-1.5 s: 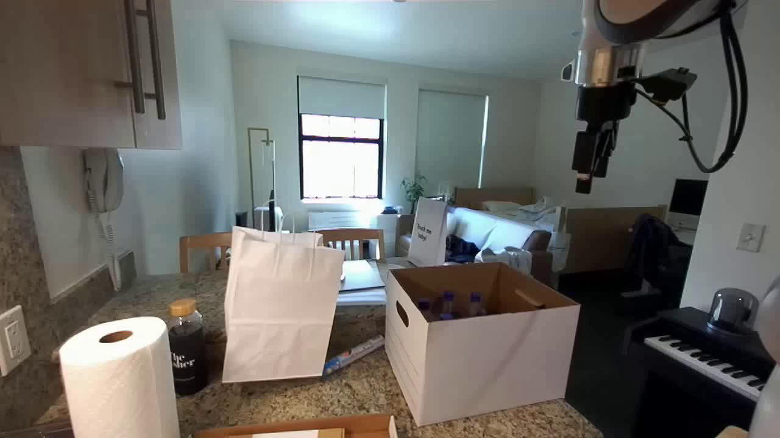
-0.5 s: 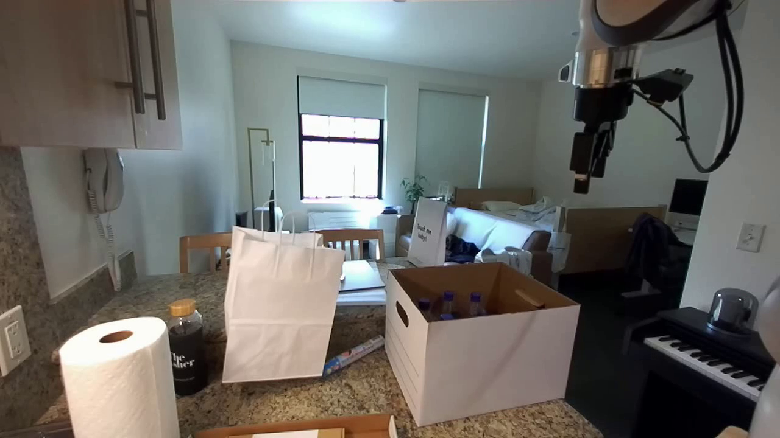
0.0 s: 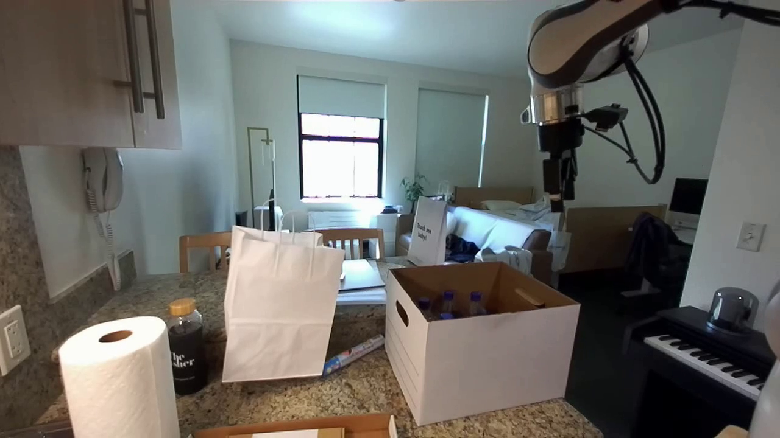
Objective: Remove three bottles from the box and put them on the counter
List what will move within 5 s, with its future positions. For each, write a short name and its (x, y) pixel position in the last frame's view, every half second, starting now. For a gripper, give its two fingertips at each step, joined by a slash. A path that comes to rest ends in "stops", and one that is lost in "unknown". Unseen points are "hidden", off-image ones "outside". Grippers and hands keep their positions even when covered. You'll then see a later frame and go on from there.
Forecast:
gripper: (570, 200)/(559, 212) (560, 204)/(548, 215) (512, 218)/(491, 220) (508, 218)/(487, 220) (490, 241)/(468, 246) (474, 273)/(451, 278) (478, 277)/(455, 282) (490, 280)/(466, 284) (483, 287)/(459, 291) (488, 297)/(463, 301) (477, 301)/(464, 303)

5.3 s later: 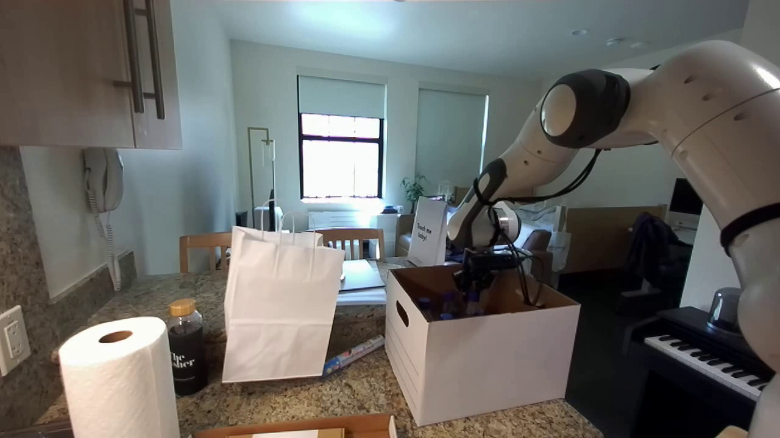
Fiji water bottle with blue cap: (472, 331) (473, 294) (475, 258) (432, 226) (390, 194) (366, 272) (344, 364) (322, 426) (311, 431) (307, 434) (306, 436)
gripper: (476, 300)/(466, 301) (477, 290)/(468, 290) (482, 234)/(472, 234) (463, 180)/(453, 182) (404, 148)/(394, 149) (348, 201)/(338, 201) (350, 321)/(339, 323) (323, 377)/(312, 384) (307, 375)/(295, 390) (324, 347)/(302, 375) (313, 289)/(288, 316)

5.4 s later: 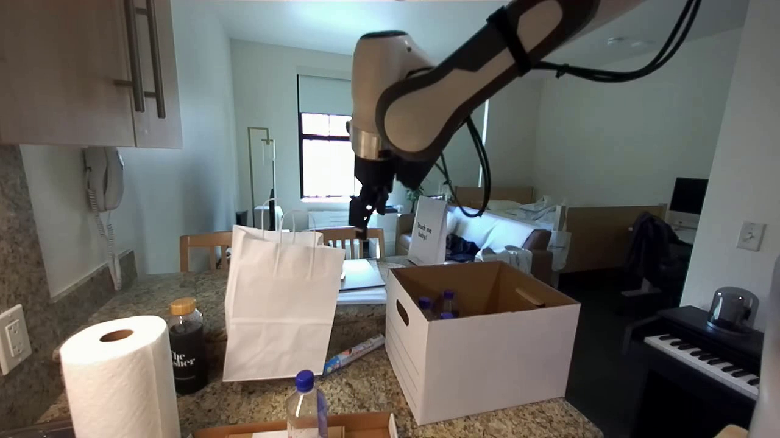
Fiji water bottle with blue cap: (447, 330) (447, 330) (447, 330) (447, 330) (447, 330) (447, 330) (447, 330) (451, 310) (458, 278) (458, 227) (442, 170)
gripper: (379, 216)/(361, 239) (462, 177)/(440, 188) (490, 209)/(464, 214) (476, 245)/(450, 249) (465, 276)/(438, 278) (460, 292)/(434, 295) (454, 298)/(437, 299) (452, 298)/(442, 299) (456, 269)/(446, 271) (464, 203)/(454, 205) (449, 137)/(438, 138)

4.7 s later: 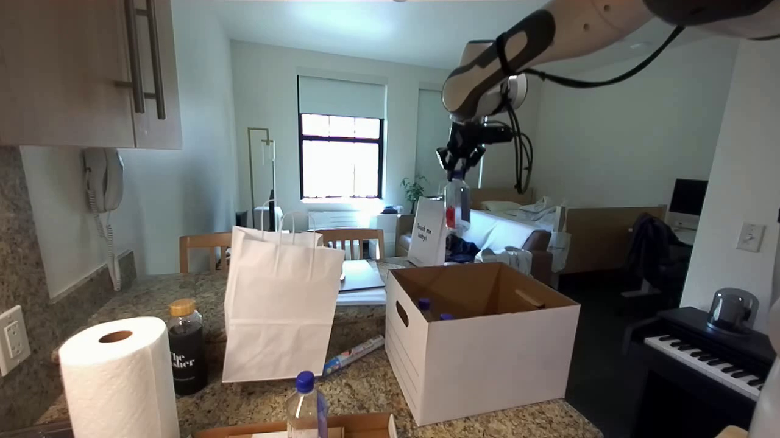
Fiji water bottle with blue cap: (457, 206) (434, 152) (414, 171) (404, 220) (414, 316) (419, 396) (404, 411) (389, 426) (378, 437) stops
gripper: (461, 180)/(451, 181) (441, 120)/(430, 121) (410, 109)/(398, 111) (401, 169)/(392, 171) (405, 278)/(396, 284) (404, 345)/(395, 353) (373, 369)/(364, 380) (383, 392)/(374, 403) (376, 398)/(367, 409) (369, 393)/(358, 401) (376, 389)/(354, 401)

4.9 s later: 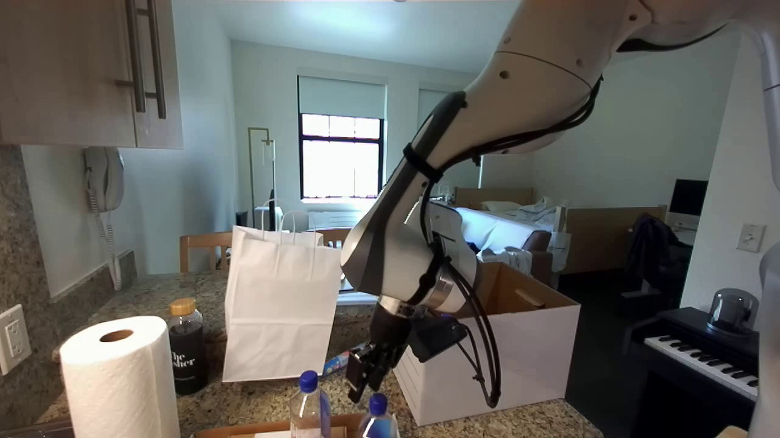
gripper: (372, 389)/(354, 399) (385, 386)/(354, 403) (403, 346)/(382, 369) (415, 287)/(401, 311) (418, 220)/(396, 233) (466, 158)/(437, 161) (473, 191)/(443, 189) (454, 252)/(424, 251) (451, 285)/(422, 285) (441, 293)/(412, 294) (433, 300)/(416, 301)

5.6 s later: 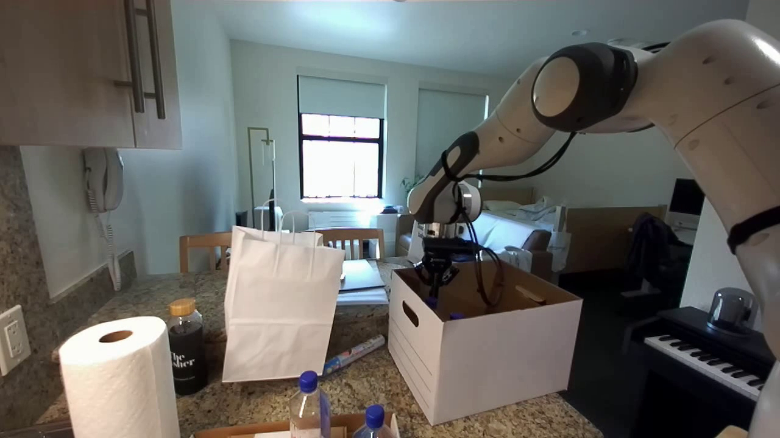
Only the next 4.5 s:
Fiji water bottle with blue cap: (430, 339) (430, 339) (430, 339) (430, 339) (430, 339) (430, 339) (430, 339) (430, 339) (431, 339) (436, 299)
gripper: (436, 298)/(432, 298) (436, 296)/(418, 295) (455, 305)/(422, 305) (447, 312)/(428, 312) (436, 312)/(434, 312) (436, 301)/(429, 301) (446, 303)/(423, 303) (443, 303)/(425, 303) (439, 303)/(429, 303) (443, 265)/(433, 266)

